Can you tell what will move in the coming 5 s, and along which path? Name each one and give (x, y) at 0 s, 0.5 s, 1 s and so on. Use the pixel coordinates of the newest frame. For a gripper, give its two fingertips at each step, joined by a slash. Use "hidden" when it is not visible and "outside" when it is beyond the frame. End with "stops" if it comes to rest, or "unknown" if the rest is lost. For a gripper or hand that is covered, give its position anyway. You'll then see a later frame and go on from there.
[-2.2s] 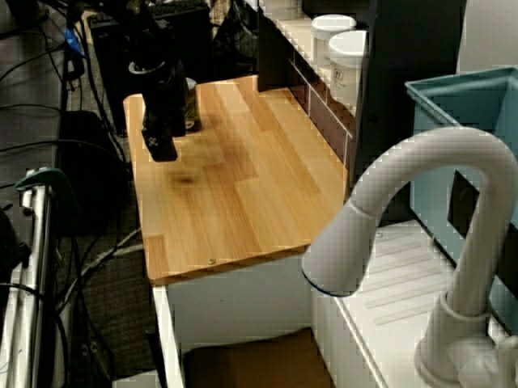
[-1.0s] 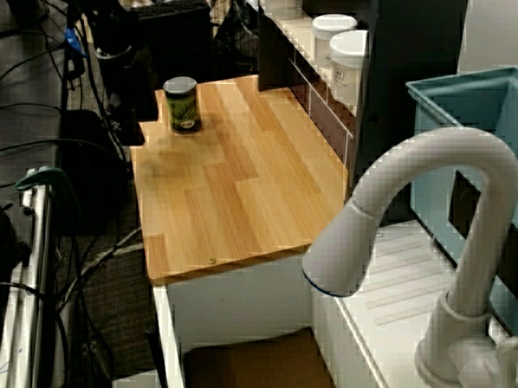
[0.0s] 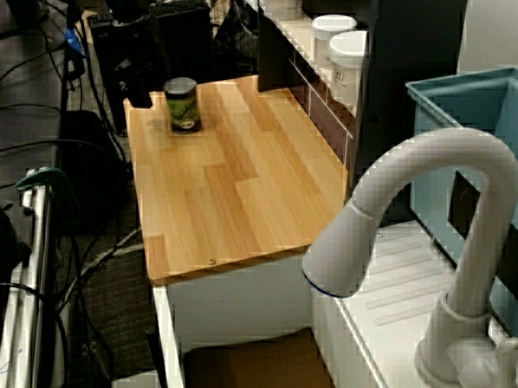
green-labelled tin can: (183, 106) (183, 106) (184, 107) (185, 109) (191, 125) (201, 142) (210, 159) (212, 181) (214, 199) (215, 203) (215, 203)
black robot gripper: (143, 107)/(160, 90) (149, 115)/(169, 96) (158, 115)/(177, 97) (160, 120)/(180, 103) (166, 136)/(190, 120) (175, 152)/(200, 135) (182, 168)/(208, 151) (179, 193)/(206, 173) (173, 216)/(202, 194) (166, 199)/(192, 178) (156, 173)/(181, 154)

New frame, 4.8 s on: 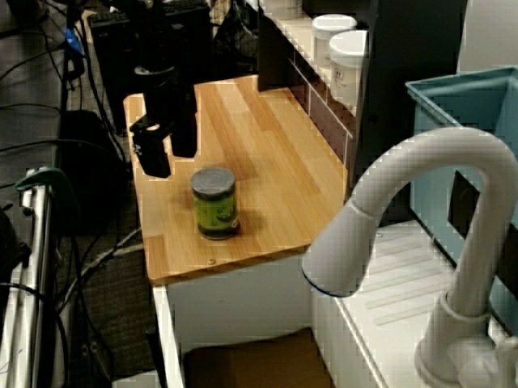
green-labelled tin can: (215, 203) (215, 203) (215, 203) (215, 203) (215, 203) (215, 203) (215, 203) (215, 203) (215, 203) (206, 196) (194, 183)
black robot gripper: (160, 176)/(185, 157) (151, 168)/(179, 149) (152, 159)/(183, 141) (160, 172)/(194, 152) (174, 198)/(210, 178) (181, 229)/(222, 209) (185, 263)/(229, 244) (190, 267)/(236, 250) (195, 251)/(242, 237) (186, 233)/(232, 223) (173, 203)/(220, 199)

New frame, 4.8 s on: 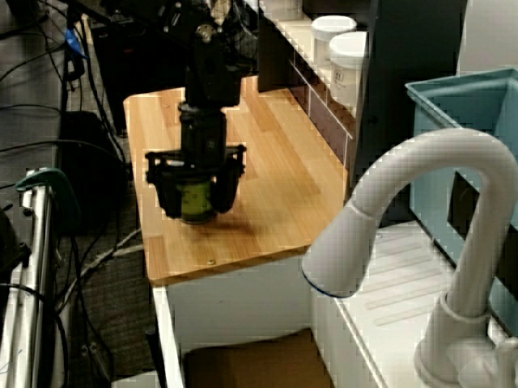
green-labelled tin can: (195, 190) (194, 172) (198, 151) (196, 130) (191, 112) (192, 101) stops
black robot gripper: (174, 217)/(221, 212) (171, 183)/(218, 179) (177, 150)/(223, 145) (177, 124)/(219, 119) (176, 106)/(214, 101) (179, 97)/(215, 92) (183, 91)/(216, 85) (179, 80)/(211, 72) (171, 69)/(201, 59) (158, 66)/(185, 55) (150, 81)/(176, 69)

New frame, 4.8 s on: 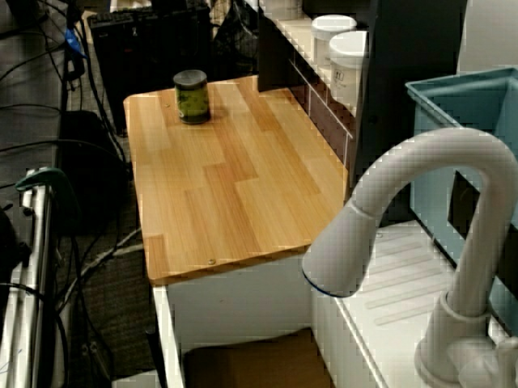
green-labelled tin can: (193, 97) (193, 97) (193, 97) (193, 97) (192, 99) (193, 109) (205, 125) (218, 142) (228, 160) (234, 170) (237, 177)
black robot gripper: (151, 72)/(176, 59) (149, 94)/(175, 84) (150, 105)/(176, 96) (158, 102)/(183, 89) (163, 106)/(187, 93) (166, 115)/(191, 101) (178, 132)/(204, 117) (190, 151)/(217, 135) (195, 172)/(224, 156) (193, 179)/(222, 163) (185, 177)/(213, 162)

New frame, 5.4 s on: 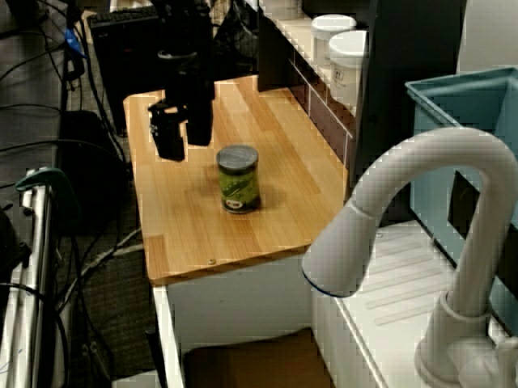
green-labelled tin can: (239, 179) (239, 179) (239, 179) (239, 179) (239, 179) (239, 179) (237, 179) (207, 179) (190, 174) (182, 170) (178, 168)
black robot gripper: (174, 159)/(200, 145) (177, 144)/(192, 125) (199, 131)/(208, 111) (240, 147)/(242, 124) (270, 165)/(266, 140) (278, 178)/(274, 152) (270, 195)/(266, 167) (237, 193)/(236, 166) (212, 180)/(214, 155) (199, 165)/(202, 143) (192, 152)/(194, 133)

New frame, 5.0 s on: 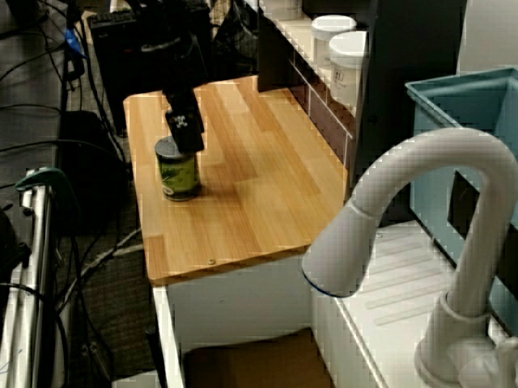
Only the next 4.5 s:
green-labelled tin can: (178, 168) (178, 168) (178, 168) (178, 168) (178, 168) (178, 168) (188, 169) (213, 171) (237, 171) (237, 171)
black robot gripper: (192, 152)/(194, 133) (186, 139)/(188, 122) (159, 114)/(164, 99) (132, 133)/(142, 115) (113, 158)/(125, 135) (123, 180)/(134, 155) (152, 195)/(161, 170) (191, 199)/(198, 172) (216, 196)/(222, 170) (198, 188)/(205, 164)

